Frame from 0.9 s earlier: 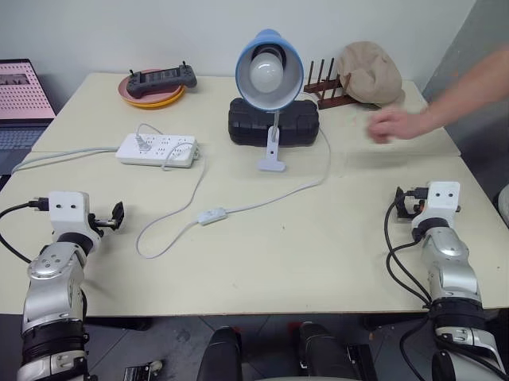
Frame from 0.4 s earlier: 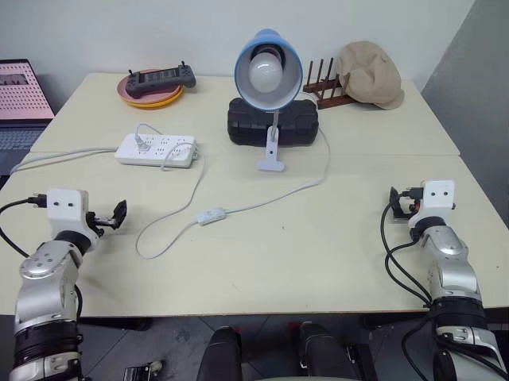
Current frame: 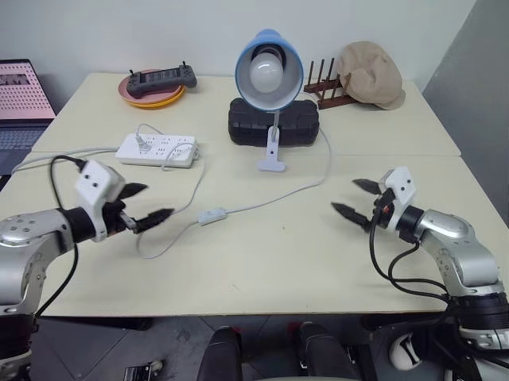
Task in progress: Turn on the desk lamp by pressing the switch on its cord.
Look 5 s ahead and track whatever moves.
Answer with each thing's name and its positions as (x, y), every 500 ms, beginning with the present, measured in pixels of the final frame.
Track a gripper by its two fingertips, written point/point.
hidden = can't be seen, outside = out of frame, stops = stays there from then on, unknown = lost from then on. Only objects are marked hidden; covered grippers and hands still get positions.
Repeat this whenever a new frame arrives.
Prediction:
white inline cord switch: (212, 216) (212, 216) (212, 216) (219, 209) (245, 200) (284, 205) (283, 204) (283, 202) stops
left gripper: (174, 210)/(148, 187) (214, 233)/(198, 206) (212, 229)/(200, 206) (218, 220)/(208, 205) (245, 210)/(235, 199) (284, 217)/(273, 205) (284, 215)/(273, 204) (284, 214)/(273, 203) stops
right gripper: (331, 203)/(352, 181) (307, 246)/(317, 215) (309, 249)/(321, 219) (306, 241)/(320, 216) (294, 224)/(306, 211) (279, 206)/(282, 206) (272, 200)/(276, 204) (273, 200)/(276, 204) (270, 203)/(274, 206) (270, 202)/(274, 205) (272, 199)/(275, 203)

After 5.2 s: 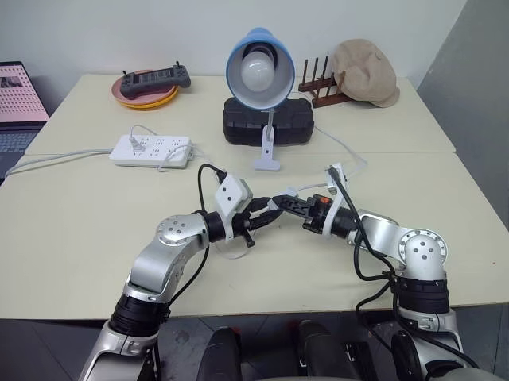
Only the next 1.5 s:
right gripper: (272, 198)/(275, 202) (285, 209)/(294, 204) (302, 223)/(317, 206) (313, 233)/(333, 206)

